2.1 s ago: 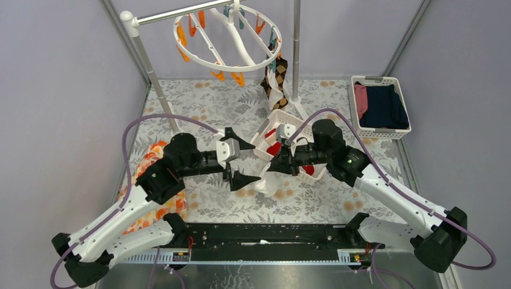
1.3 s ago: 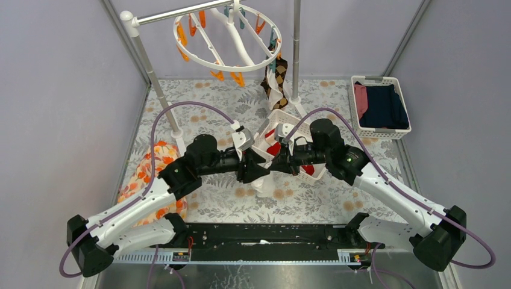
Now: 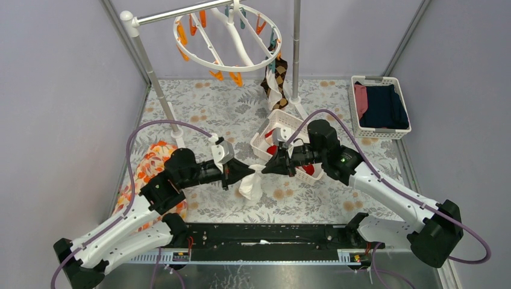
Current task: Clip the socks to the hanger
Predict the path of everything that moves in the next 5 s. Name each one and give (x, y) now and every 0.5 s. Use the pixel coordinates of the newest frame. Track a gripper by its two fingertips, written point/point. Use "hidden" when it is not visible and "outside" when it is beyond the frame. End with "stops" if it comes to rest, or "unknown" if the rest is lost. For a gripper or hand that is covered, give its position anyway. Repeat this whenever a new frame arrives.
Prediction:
white sock: (252, 183) (249, 166) (246, 149) (242, 132) (233, 113) hidden hidden hidden (226, 123) stops
robot's left gripper: (256, 171)/(256, 171) (253, 161)/(253, 161) (243, 134)/(243, 134) (238, 118)/(238, 118) (232, 98)/(232, 98) (229, 106)/(229, 106) (225, 107)/(225, 107) (220, 108)/(220, 108) stops
robot's right gripper: (261, 170)/(261, 170) (263, 159)/(263, 159) (266, 124)/(279, 105) (246, 103)/(261, 87) (226, 91)/(249, 79) (225, 84)/(249, 81) (235, 79)/(256, 78) (236, 71)/(258, 71) (231, 74)/(250, 73) (228, 78)/(250, 75) (228, 79)/(254, 75)

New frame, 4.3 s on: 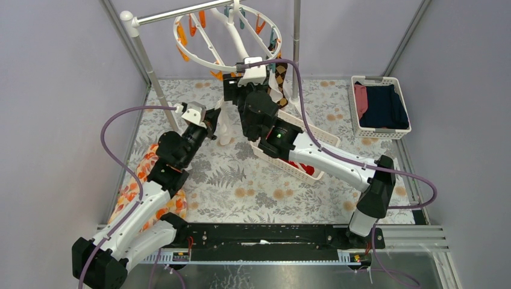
white sock: (224, 123) (224, 123) (227, 126) (230, 132) (234, 137) (226, 137) (227, 138) (226, 140) (221, 140) (215, 139) (213, 138)
robot's left gripper: (219, 108)/(219, 108) (218, 108)/(218, 108) (224, 113)/(224, 113) (227, 121)/(227, 121) (229, 122)/(229, 122) (221, 126)/(221, 126) (222, 126)/(222, 126) (223, 128)/(223, 128) (213, 128)/(213, 128) stops
robot's right gripper: (229, 75)/(251, 73) (227, 75)/(251, 73) (257, 99)/(286, 86) (266, 100)/(284, 84) (263, 101)/(279, 85) (247, 105)/(258, 88) (240, 95)/(251, 79) (220, 96)/(247, 81) (217, 85)/(251, 86) (226, 76)/(256, 79) (225, 73)/(253, 75)

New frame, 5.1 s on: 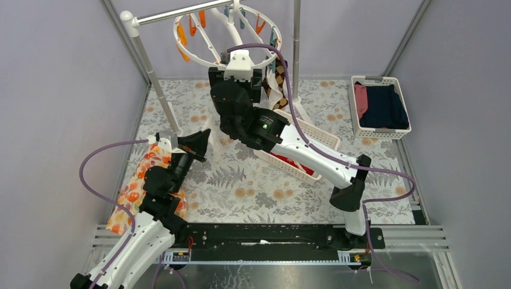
white sock: (213, 138) (213, 139) (212, 138) (212, 138) (212, 138) (212, 138) (215, 139) (227, 142) (238, 144) hidden hidden
robot's left gripper: (210, 129)/(210, 129) (208, 129)/(208, 129) (207, 129)/(207, 129) (206, 129)/(206, 129) (206, 129)/(206, 129) (206, 129)/(206, 129) (207, 129)/(207, 129) (222, 131)/(222, 131) (237, 128)/(237, 128) (237, 112)/(237, 112) (236, 102)/(236, 102)
robot's right gripper: (224, 76)/(251, 78) (221, 76)/(244, 76) (227, 70)/(248, 70) (226, 69)/(245, 69) (229, 68)/(247, 68) (232, 71)/(244, 71) stops

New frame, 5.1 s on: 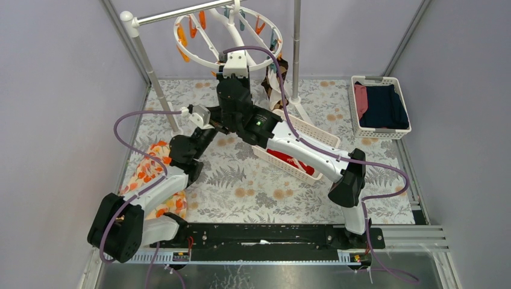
robot's left gripper: (236, 100)/(236, 100) (235, 95)/(235, 95) (238, 94)/(238, 94) (239, 95)/(239, 95) (239, 94)/(239, 94) (240, 94)/(240, 94) (241, 94)/(241, 94) (240, 94)/(240, 94) (239, 92)/(239, 92) stops

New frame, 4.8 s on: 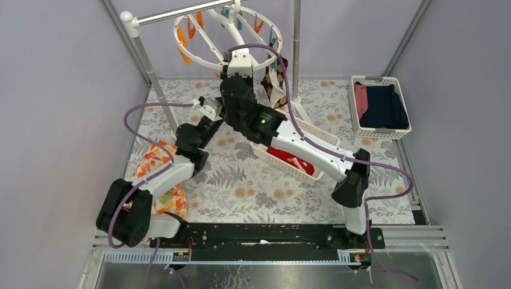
robot's left gripper: (238, 89)/(238, 89) (236, 88)/(236, 88) (237, 88)/(237, 88) (238, 89)/(238, 89) (239, 89)/(239, 89) (239, 89)/(239, 89) (230, 89)/(243, 97) (218, 114)/(234, 125) (226, 141)/(239, 149) (229, 129)/(233, 129) (261, 111)/(262, 111)
robot's right gripper: (237, 73)/(245, 73) (237, 72)/(246, 72) (239, 71)/(247, 71) (239, 71)/(247, 72) (234, 72)/(251, 72) (231, 74)/(255, 74) (239, 74)/(267, 73) (270, 99)/(296, 91) (286, 135)/(308, 126) (288, 141)/(308, 132) (290, 141)/(310, 132)

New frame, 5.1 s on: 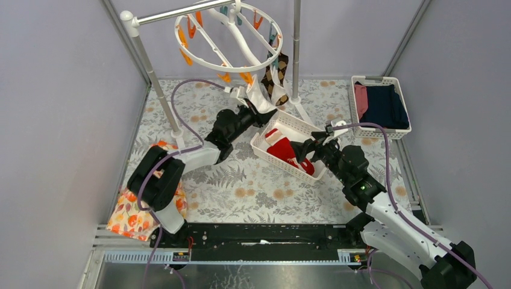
white sock: (259, 95) (273, 93) (255, 103) (250, 103) (239, 101) (232, 101) (221, 99) (220, 100) (221, 101) (229, 100) (254, 106)
brown argyle sock: (275, 76) (273, 70) (266, 70) (272, 73) (272, 77) (276, 78) (274, 78) hidden (275, 77) (278, 71) (270, 65)
white sock: (278, 86) (282, 79) (279, 79) (279, 83) (273, 88) (270, 91) (263, 91) (263, 94) (264, 95) hidden (286, 85)
robot's left gripper: (272, 107)/(273, 107) (285, 103)/(287, 103) (256, 122)/(263, 121) (240, 135)/(251, 140) (227, 140)/(240, 150) (220, 147)/(234, 155) (209, 143)/(224, 153) (202, 146)/(219, 156) stops
robot's right gripper: (291, 141)/(311, 132) (293, 140)/(314, 132) (293, 140)/(314, 132) (288, 144)/(307, 134) (284, 146)/(302, 134) (276, 147)/(293, 136) (264, 115)/(282, 99) (217, 92)/(233, 67) (201, 80)/(211, 63) (219, 76)/(223, 69) (250, 61)/(255, 55)

